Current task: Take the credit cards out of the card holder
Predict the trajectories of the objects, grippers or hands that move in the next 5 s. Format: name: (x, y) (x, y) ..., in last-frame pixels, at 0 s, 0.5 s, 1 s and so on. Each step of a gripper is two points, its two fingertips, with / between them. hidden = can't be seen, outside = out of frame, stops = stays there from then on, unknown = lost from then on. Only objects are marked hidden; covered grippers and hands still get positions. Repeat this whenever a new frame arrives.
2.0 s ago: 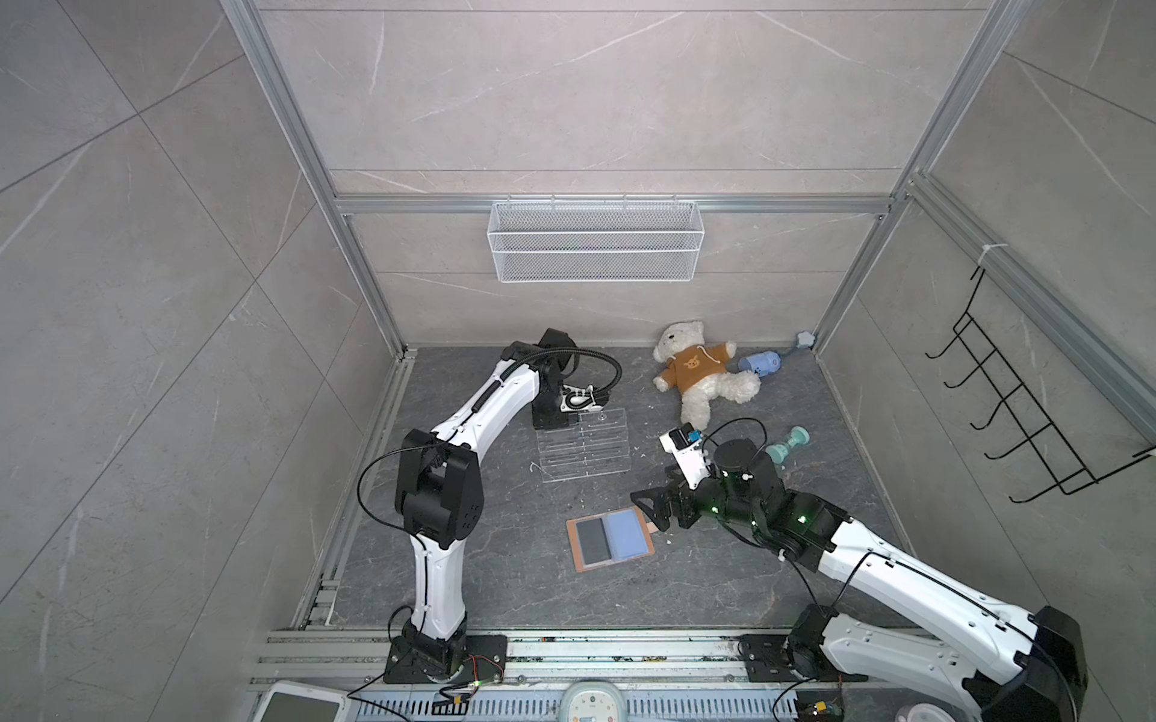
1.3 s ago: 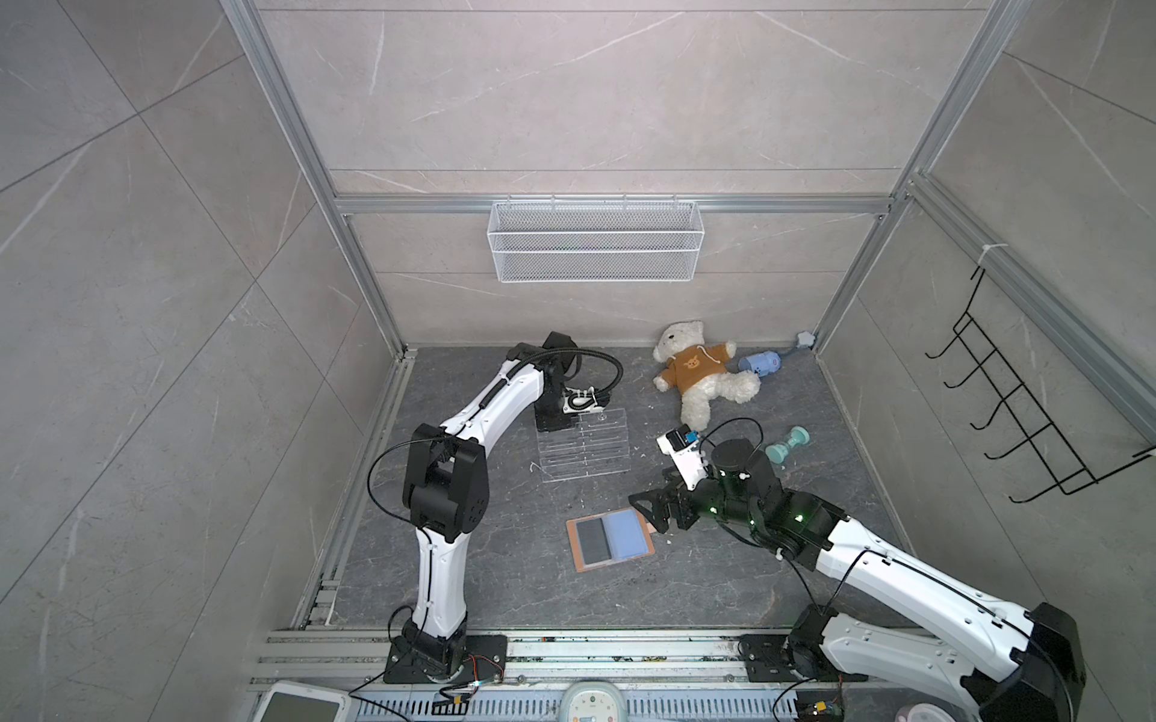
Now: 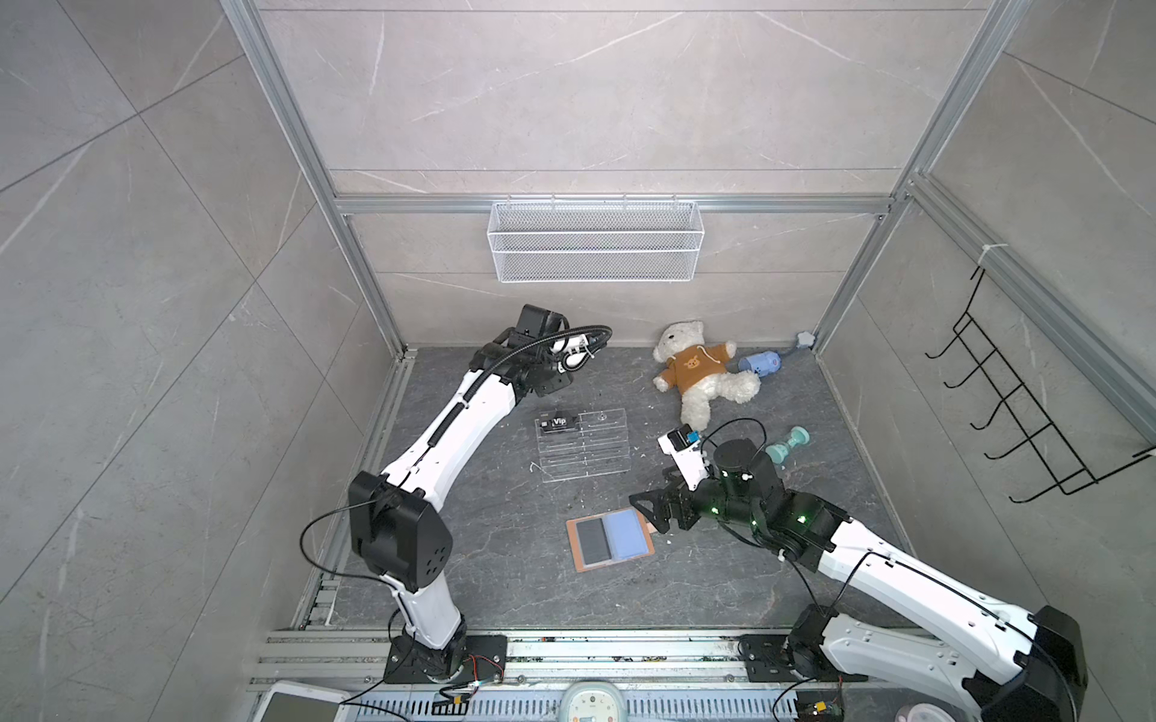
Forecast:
left gripper: (551, 395)/(547, 383) (554, 401)/(554, 378) (547, 445)/(558, 406) (538, 489)/(553, 446) (539, 499)/(553, 459) (542, 511)/(556, 476) (550, 522)/(564, 499) (568, 536)/(579, 521) (578, 542)/(586, 529) stops
right gripper: (629, 498)/(661, 532) (637, 488)/(669, 527) (640, 485)/(671, 524) (638, 487)/(669, 525) (635, 488)/(666, 526) (633, 492)/(663, 529) (624, 501)/(654, 532) (620, 513)/(647, 537) (620, 523)/(644, 543) (620, 534)/(641, 551) (620, 534)/(641, 551)

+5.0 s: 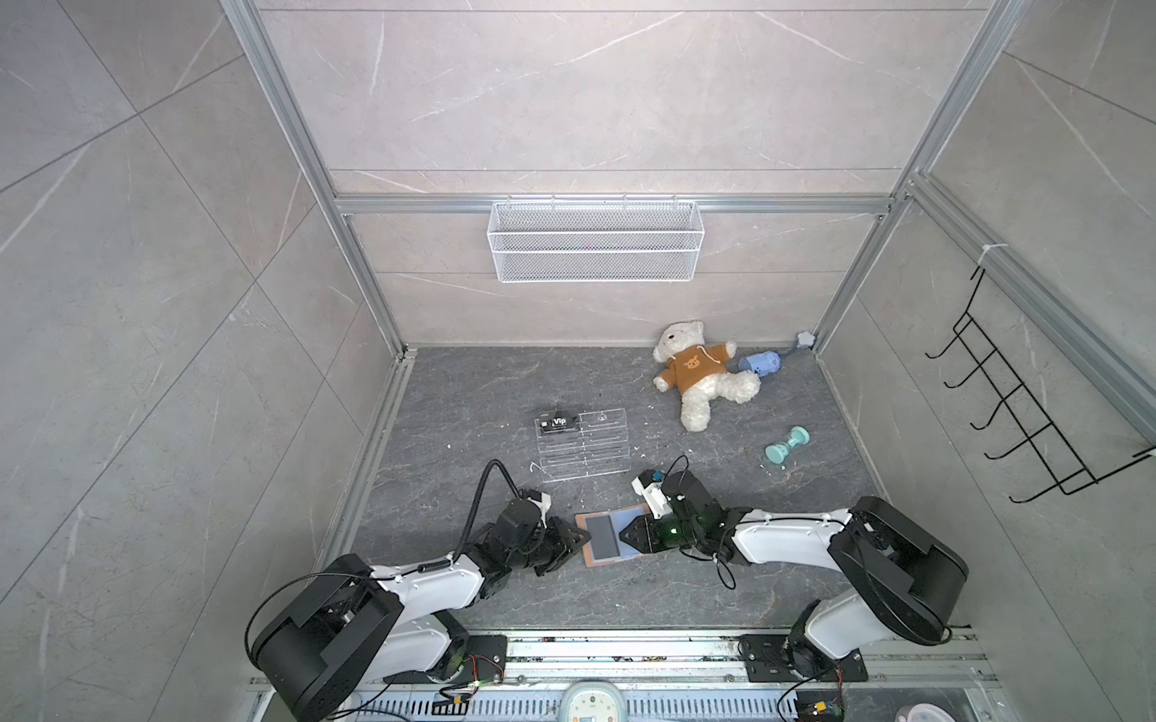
right gripper: (620, 534)/(641, 551) (620, 534)/(641, 551) (618, 533)/(641, 550) (612, 528)/(635, 548) (601, 536)/(623, 554) (594, 547)/(612, 563) (596, 549)/(612, 563) (600, 547)/(614, 561) (603, 547)/(616, 560) (608, 543)/(620, 558) (614, 538)/(625, 554)

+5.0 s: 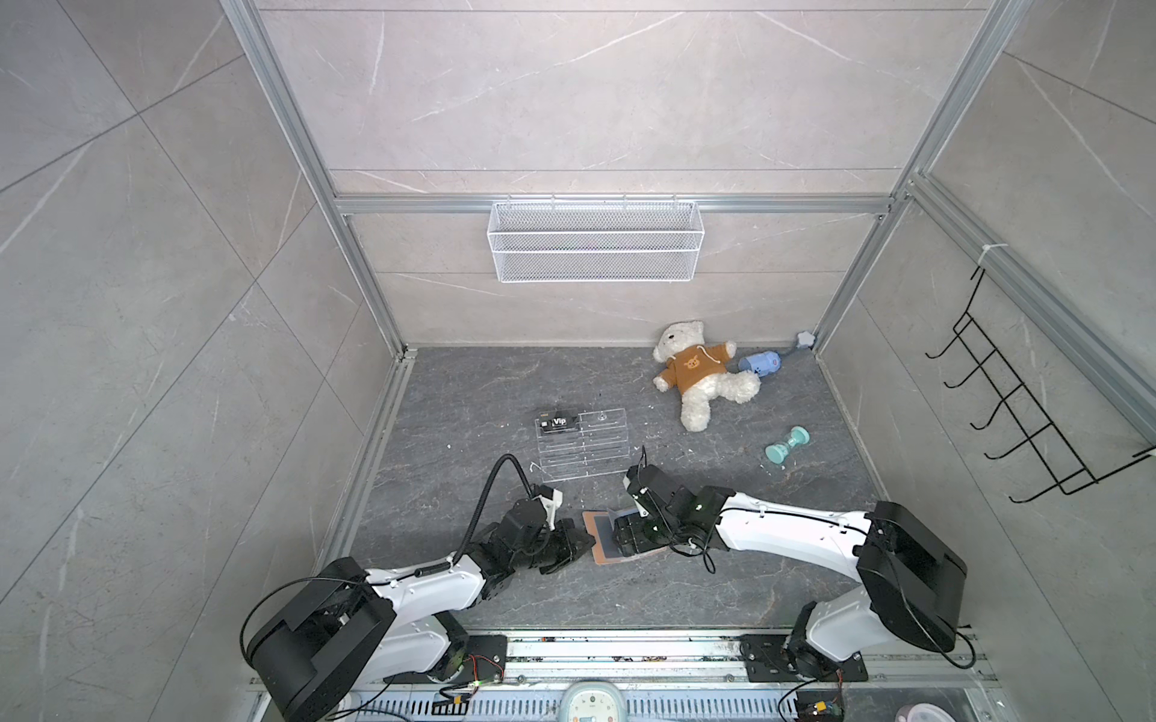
left gripper: (592, 543)/(596, 538) (591, 545)/(595, 540) (593, 545)/(598, 538) (598, 538)/(606, 527) (611, 533)/(620, 523) (612, 537)/(620, 528) stops
right gripper: (614, 538)/(625, 554) (636, 533)/(646, 549) (647, 528)/(658, 544) (651, 523)/(662, 538) (650, 522)/(661, 537) (647, 525)/(658, 539) stops

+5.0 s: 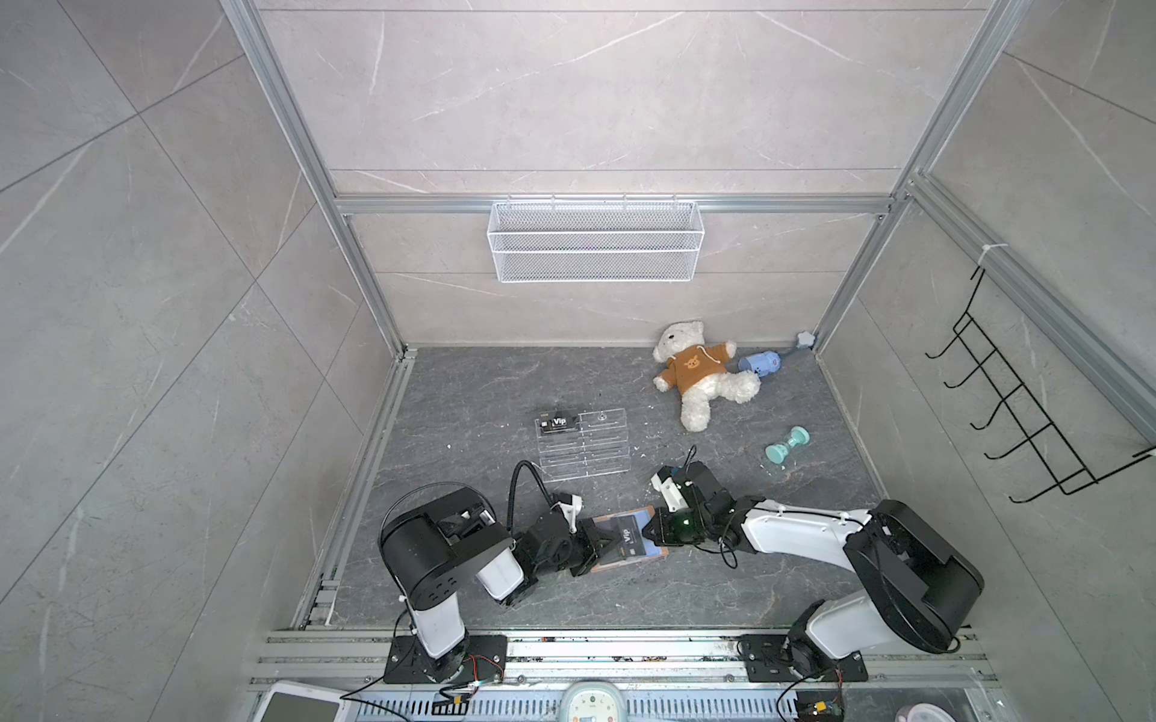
black credit card: (625, 538) (623, 538) (619, 539) (614, 541) (609, 542) (605, 543) (604, 542) (602, 537) stops

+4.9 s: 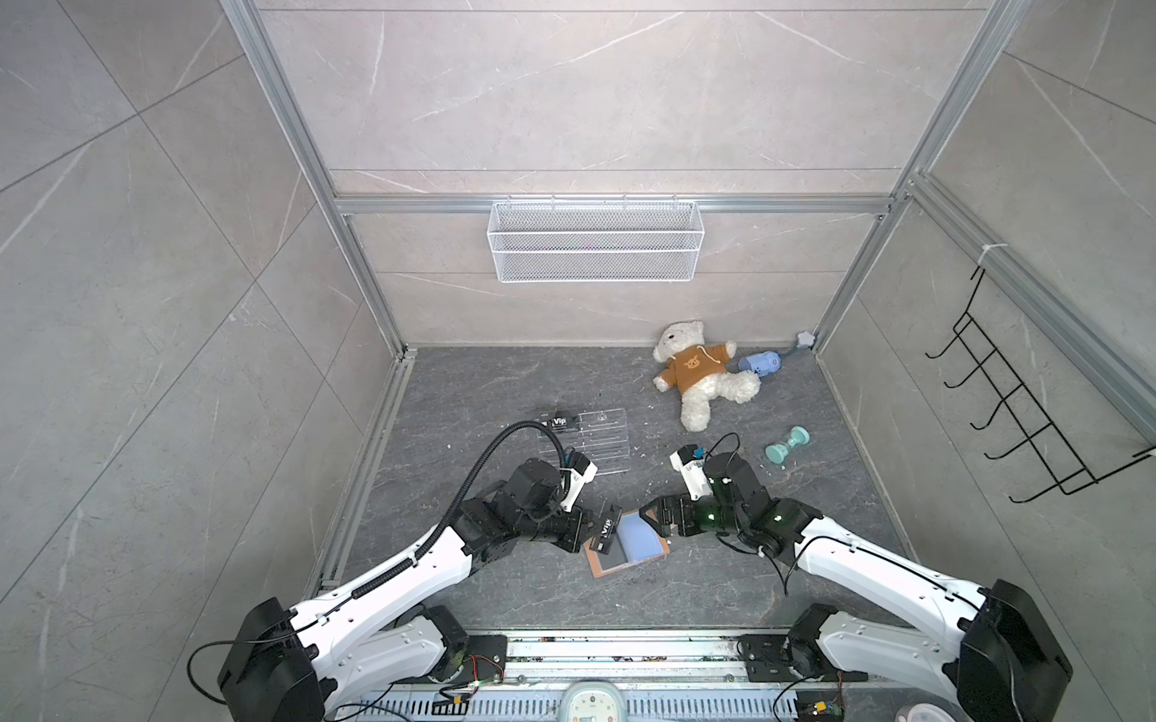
black credit card: (605, 531) (603, 533) (597, 536) (587, 532) (579, 530) (570, 527) (563, 524) (562, 516) (561, 506) (556, 480) (552, 458)
left gripper: (598, 532)/(600, 527) (596, 533)/(597, 528) (591, 536)/(593, 530) (582, 532)/(585, 526) (575, 529)/(577, 523) (567, 526)/(569, 520) (562, 522)/(563, 517) (561, 514)/(562, 509) (559, 504)/(561, 499) (554, 479)/(556, 473) (550, 456)/(552, 451)

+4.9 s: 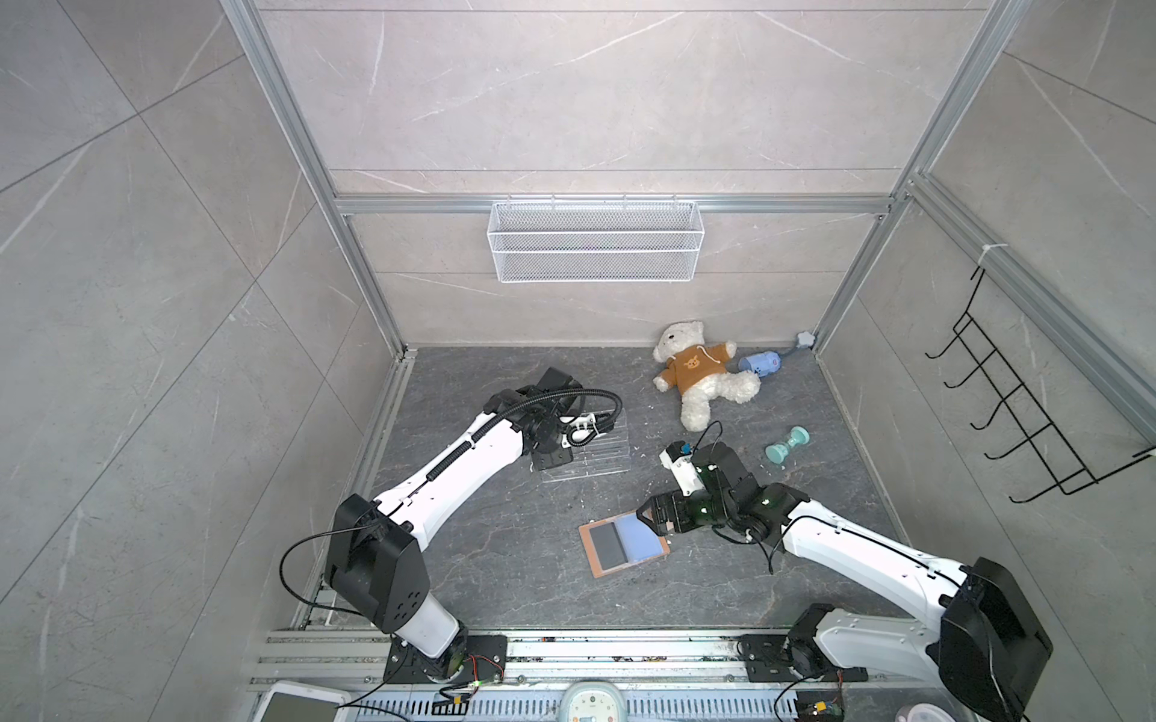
black credit card: (553, 460) (549, 449) (555, 435) (555, 429) stops
left gripper: (551, 458)/(553, 453) (547, 448)/(549, 442) (553, 433)/(555, 428) (552, 428)/(553, 422) (549, 424)/(551, 419) (548, 425)/(550, 420) (549, 426)/(551, 421) (550, 427)/(552, 422) (552, 428)/(553, 421) (552, 426)/(552, 415) (548, 415)/(546, 401)

